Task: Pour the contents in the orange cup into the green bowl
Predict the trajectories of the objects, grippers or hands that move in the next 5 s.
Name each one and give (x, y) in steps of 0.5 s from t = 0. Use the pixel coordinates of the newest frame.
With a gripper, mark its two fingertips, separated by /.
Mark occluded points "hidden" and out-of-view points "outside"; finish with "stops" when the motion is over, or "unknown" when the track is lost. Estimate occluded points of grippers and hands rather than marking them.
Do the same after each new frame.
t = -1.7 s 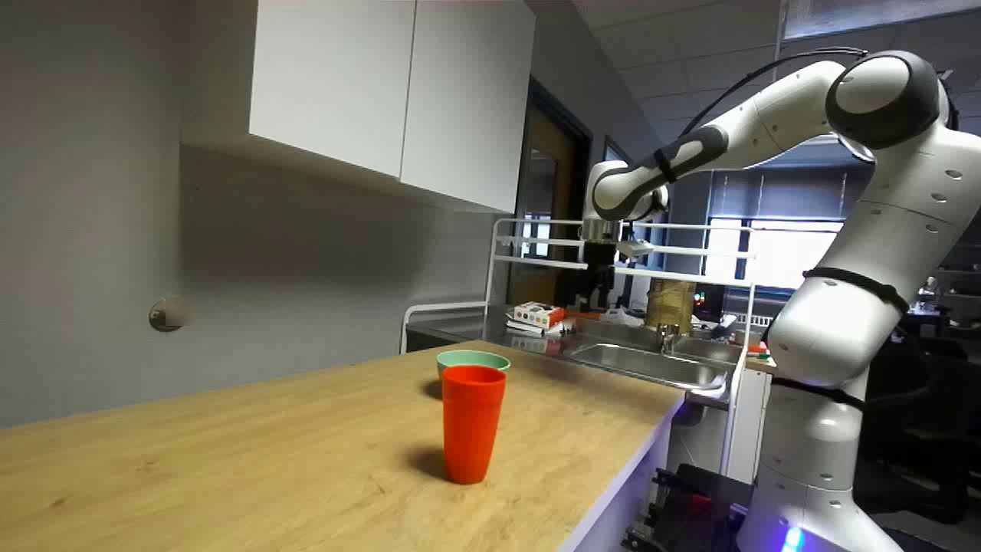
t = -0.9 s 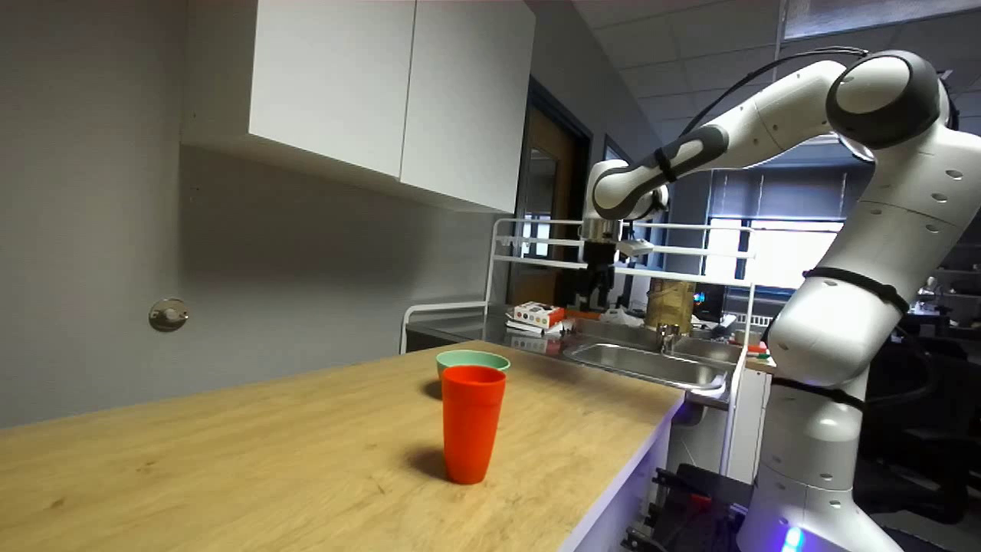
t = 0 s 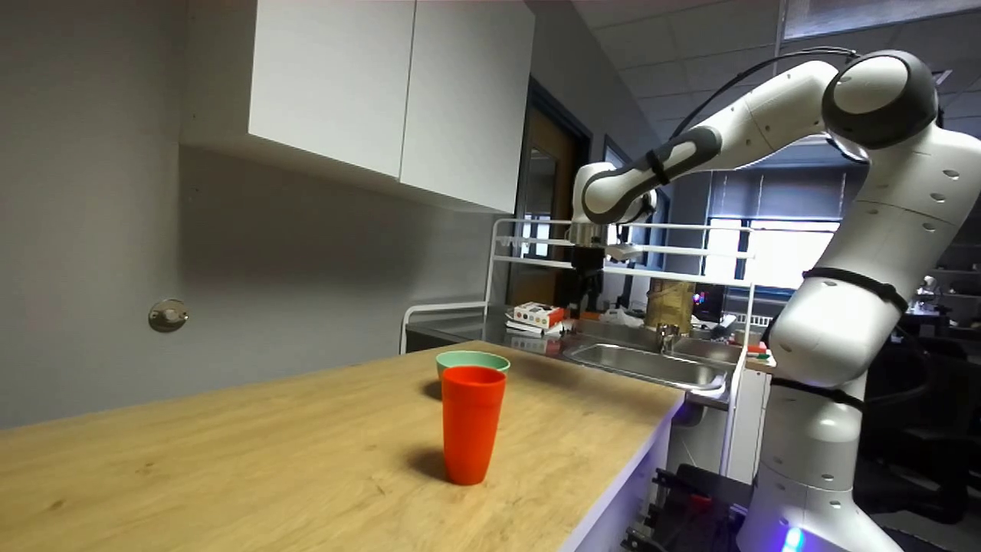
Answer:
orange cup: (472, 422) (472, 422) (472, 422) (472, 422) (472, 422) (472, 422) (472, 422) (472, 421) (470, 418) (465, 399) (462, 358)
gripper: (590, 310)/(575, 317) (556, 317)/(545, 331) (521, 297)/(514, 317) (495, 287)/(492, 310) (485, 301)/(485, 322) (487, 335)/(496, 359) (483, 366)/(494, 393) (473, 389)/(482, 413) (468, 399)/(470, 407) (471, 386)/(472, 387) (469, 348)/(470, 349)

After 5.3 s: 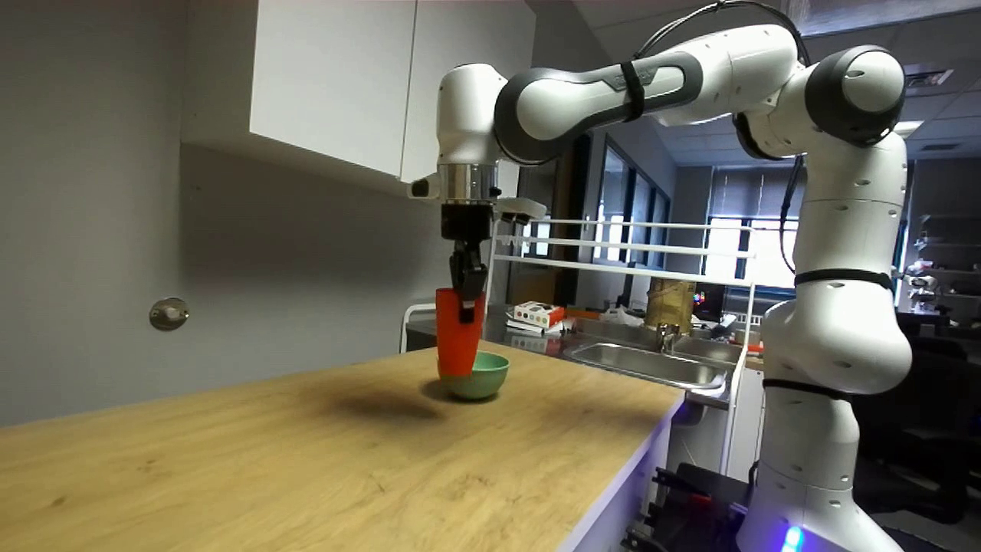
orange cup: (458, 331) (452, 288) (451, 280) (446, 287) (448, 308) (450, 319) stops
gripper: (466, 318)/(467, 319) (461, 272)/(461, 272) (464, 271)/(465, 271) (461, 276)/(462, 275) (463, 297)/(464, 296) (465, 307)/(466, 306) (460, 311)/(461, 309) (455, 311)/(455, 310) (447, 308)/(448, 306) (447, 300)/(448, 298) (451, 301)/(451, 299)

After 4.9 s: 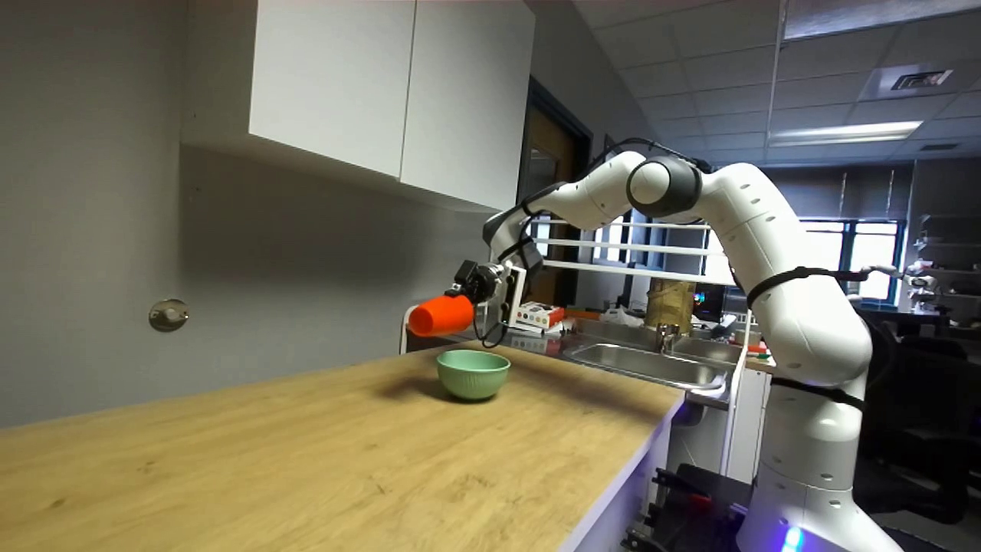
orange cup: (441, 316) (448, 328) (458, 325) (468, 325) (477, 325) (482, 312) (490, 301) (483, 299) (469, 289) (458, 271) (454, 265)
gripper: (450, 299)/(450, 297) (455, 311)/(455, 309) (462, 308)/(462, 305) (473, 309)/(473, 307) (478, 312)/(478, 310) (477, 295)/(476, 293) (483, 283)/(482, 281) (478, 285)/(477, 283) (459, 277)/(457, 275) (450, 256)/(449, 254) (447, 252)/(446, 250)

